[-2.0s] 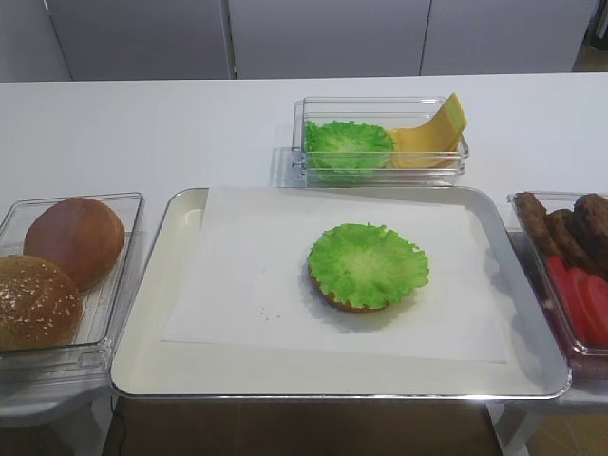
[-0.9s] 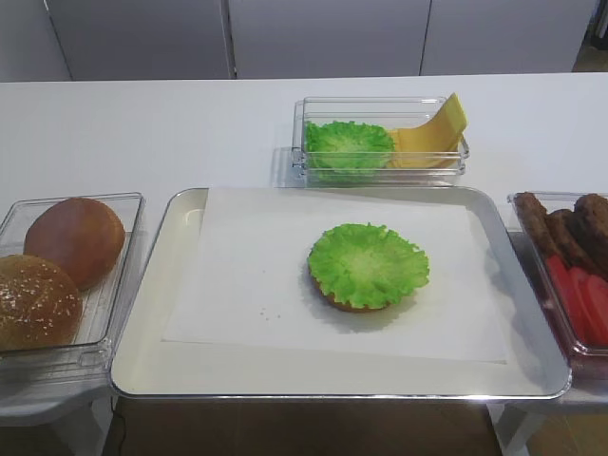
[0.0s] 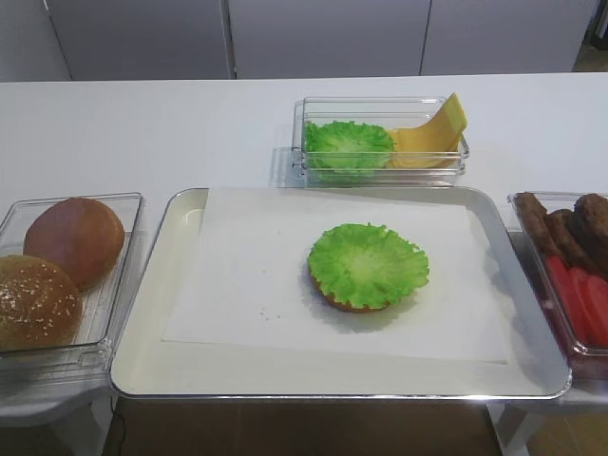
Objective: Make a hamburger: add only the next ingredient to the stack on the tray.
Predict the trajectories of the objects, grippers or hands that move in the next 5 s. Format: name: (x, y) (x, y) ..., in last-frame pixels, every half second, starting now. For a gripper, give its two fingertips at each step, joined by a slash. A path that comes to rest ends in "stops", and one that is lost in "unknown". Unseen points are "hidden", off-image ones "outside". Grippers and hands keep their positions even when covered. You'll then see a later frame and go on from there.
red tomato slice: (571, 298) (571, 298) (571, 298) (571, 298) (571, 298) (573, 299) (575, 301) (576, 301) (575, 299) (576, 297) (578, 264)
robot's right gripper: outside outside outside (564, 263)/outside (527, 283)/(575, 284) (539, 290)/(573, 290) (546, 291)/(567, 290) (544, 289)/(564, 288) (539, 291)/(565, 290) (548, 289)/(555, 289) (573, 235)/(581, 235)

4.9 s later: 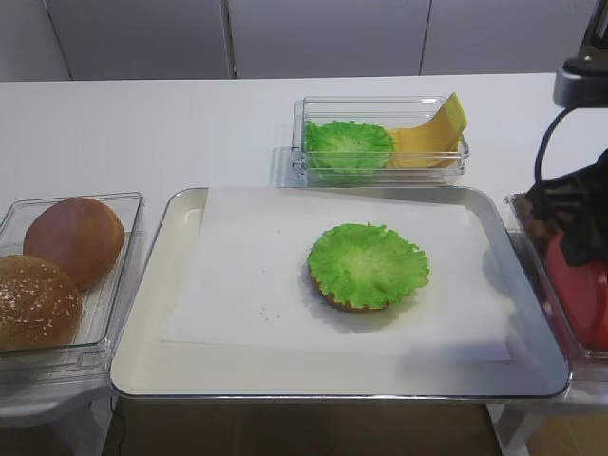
red tomato slice: (578, 282) (553, 190) (428, 197) (403, 207) (393, 217) (394, 227) (384, 241) (369, 259) (363, 266) stops
robot's right gripper: (567, 254)/(575, 254) (552, 147)/(559, 146) (399, 185)/(405, 183) (381, 200)/(387, 198) (380, 211)/(385, 209) (376, 222)/(390, 214) (365, 235)/(397, 220) (350, 250)/(406, 226) (359, 219)/(410, 196) (399, 188)/(443, 176) (584, 23)/outside

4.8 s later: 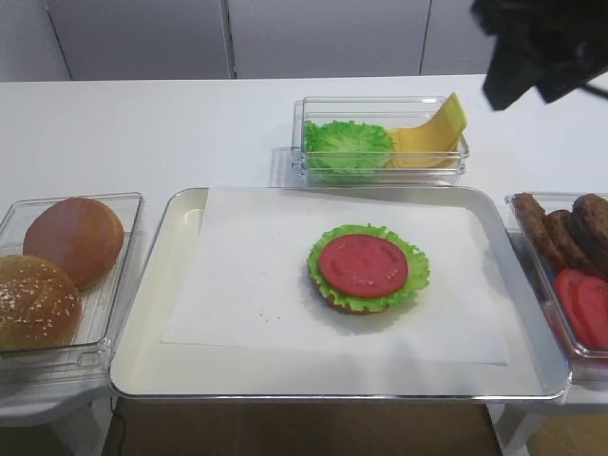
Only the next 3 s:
robot's right gripper: (502, 93)/(543, 88) outside outside stops

